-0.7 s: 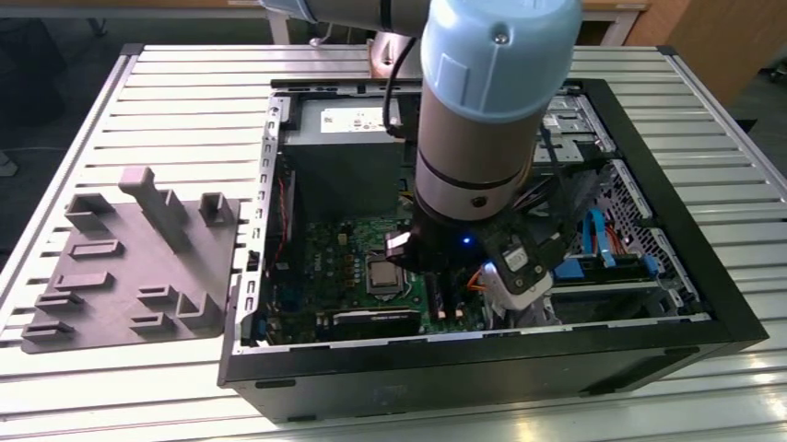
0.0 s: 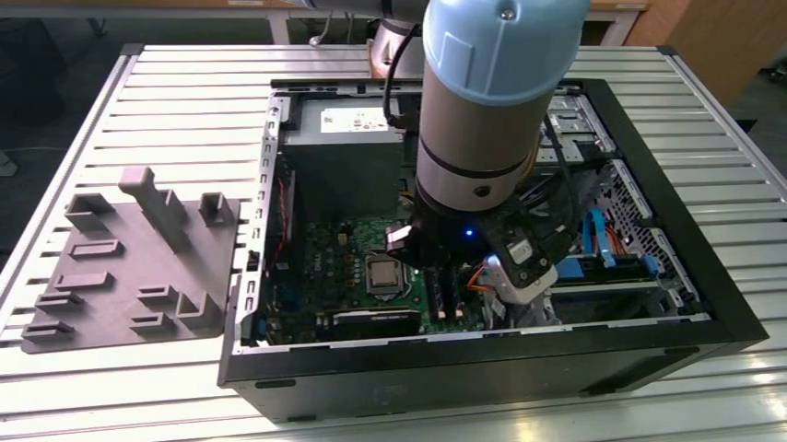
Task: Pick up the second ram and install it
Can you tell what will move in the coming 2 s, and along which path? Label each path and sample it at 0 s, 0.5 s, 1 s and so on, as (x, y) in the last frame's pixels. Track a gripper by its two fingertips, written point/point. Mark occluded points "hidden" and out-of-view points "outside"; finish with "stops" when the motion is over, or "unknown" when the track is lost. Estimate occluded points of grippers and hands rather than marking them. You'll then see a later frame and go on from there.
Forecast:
gripper: (444, 278)/(443, 278) (444, 278)/(443, 278) (443, 275)/(443, 275) (442, 266)/(441, 267) (440, 258)/(440, 258)

